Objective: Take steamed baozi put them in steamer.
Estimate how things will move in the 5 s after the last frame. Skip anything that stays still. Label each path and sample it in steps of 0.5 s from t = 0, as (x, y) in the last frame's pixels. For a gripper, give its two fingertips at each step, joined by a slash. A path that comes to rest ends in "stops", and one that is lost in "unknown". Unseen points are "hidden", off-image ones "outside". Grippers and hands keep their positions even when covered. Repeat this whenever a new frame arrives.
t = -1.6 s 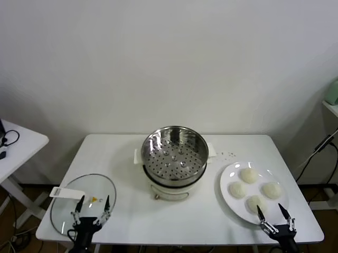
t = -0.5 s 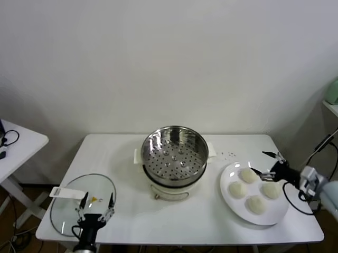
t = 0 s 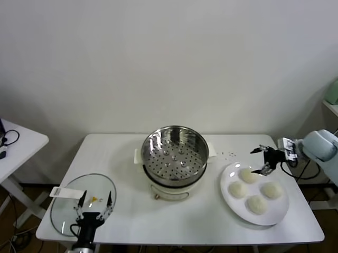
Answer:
white baozi: (249, 175) (249, 175) (249, 175) (249, 171) (248, 165) (248, 159) (226, 141) (198, 121) (181, 136) (176, 145) (176, 145)
robot's left gripper: (86, 190)/(110, 191) (84, 189)/(108, 189) (83, 189)/(107, 189) (83, 189)/(107, 189) (83, 189)/(107, 189) (84, 189)/(108, 189) (86, 189)/(110, 189) (83, 191)/(107, 191) (80, 192)/(105, 192) stops
robot's right gripper: (252, 157)/(255, 176) (259, 163)/(264, 181) (251, 166)/(257, 183) (247, 167)/(252, 184) (247, 169)/(251, 183) (244, 154)/(251, 168) (220, 118)/(233, 129) (185, 121)/(202, 127) (170, 138)/(187, 142) (168, 145)/(185, 148) (167, 143)/(185, 146)

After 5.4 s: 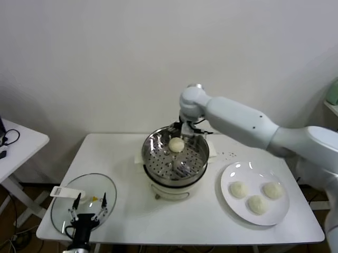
white baozi: (238, 189) (238, 189) (238, 189) (238, 189) (238, 189) (238, 189) (238, 186) (235, 167) (217, 146) (183, 143) (161, 147)
robot's left gripper: (81, 193)/(105, 192) (83, 191)/(107, 191) (84, 191)/(108, 191) (83, 194)/(107, 193) (83, 194)/(107, 194) (84, 195)/(107, 194) (84, 194)/(108, 194) (84, 192)/(108, 192) (89, 190)/(113, 190) (88, 189)/(112, 189) (85, 189)/(110, 188)
robot's right gripper: (175, 132)/(193, 138) (215, 127)/(227, 144) (245, 156)/(252, 175) (243, 178)/(248, 197) (236, 181)/(240, 200) (235, 182)/(240, 200) (236, 183)/(239, 198) (235, 161)/(237, 175) (214, 125)/(215, 140) (173, 129)/(175, 143) (158, 145)/(160, 159)

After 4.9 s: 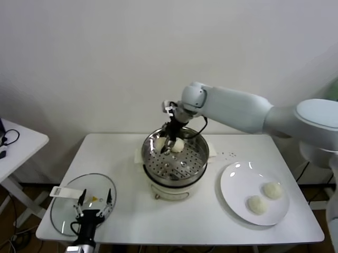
white baozi: (162, 144) (160, 154) (159, 157) stops
robot's right gripper: (159, 142)/(161, 155) (157, 150)/(159, 164) (157, 152)/(159, 166) (159, 147)/(162, 164) (192, 137)/(198, 154) (233, 158)/(242, 178) (251, 183)/(260, 204) (258, 195)/(267, 216) (255, 196)/(265, 216) (255, 195)/(264, 215) (255, 196)/(261, 211)

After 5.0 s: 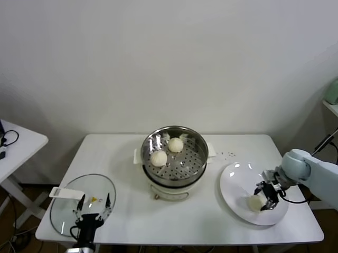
white baozi: (257, 202) (255, 198) (228, 178) (202, 159) (183, 151) (176, 162) (171, 171) (174, 172) stops
robot's left gripper: (85, 194)/(108, 193) (85, 194)/(108, 193) (87, 193)/(110, 192) (87, 193)/(111, 192) (88, 190)/(112, 190) (90, 190)/(113, 190) (91, 190)/(114, 190) (92, 190)/(115, 190) (92, 190)/(116, 190) stops
robot's right gripper: (255, 196)/(261, 211) (252, 191)/(259, 206) (233, 150)/(245, 163) (196, 134)/(212, 140) (170, 155)/(187, 156) (161, 169)/(178, 168) (163, 171)/(179, 170) (165, 174)/(182, 172) (164, 172)/(184, 170) (170, 158)/(191, 159) (204, 135)/(221, 150)

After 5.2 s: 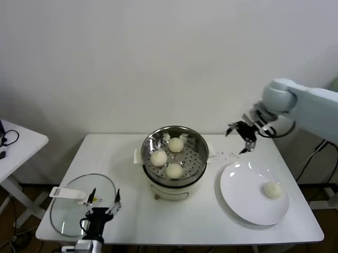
white baozi: (272, 190) (272, 190) (272, 190) (272, 190) (272, 190) (264, 178) (245, 152) (221, 135) (198, 138) (191, 149) (192, 154)
robot's left gripper: (95, 188)/(118, 188) (94, 188)/(118, 189) (96, 187)/(119, 187) (97, 187)/(120, 188) (97, 187)/(120, 188) (98, 186)/(121, 187) (101, 184)/(124, 185) (104, 181)/(127, 183) (101, 182)/(124, 182) stops
robot's right gripper: (226, 137)/(239, 155) (259, 165)/(268, 184) (274, 177)/(283, 197) (272, 181)/(280, 200) (269, 182)/(277, 200) (270, 181)/(276, 197) (251, 152)/(253, 166) (223, 127)/(225, 141) (198, 130)/(200, 145) (191, 145)/(194, 159) (193, 151)/(196, 165)

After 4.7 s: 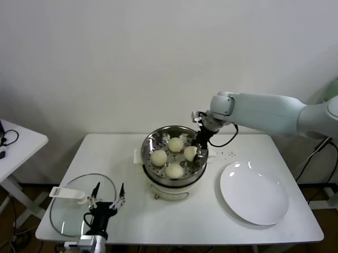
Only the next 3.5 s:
robot's left gripper: (100, 182)/(123, 183) (100, 182)/(123, 183) (100, 183)/(123, 184) (101, 183)/(124, 183) (105, 181)/(128, 182) (107, 181)/(130, 182) (103, 180)/(126, 181) (97, 182)/(121, 182)
robot's right gripper: (192, 148)/(194, 162) (193, 152)/(195, 166) (191, 150)/(194, 167) (190, 137)/(192, 155) (203, 132)/(201, 151) (216, 128)/(207, 146) (239, 129)/(222, 143) (260, 167)/(239, 173)

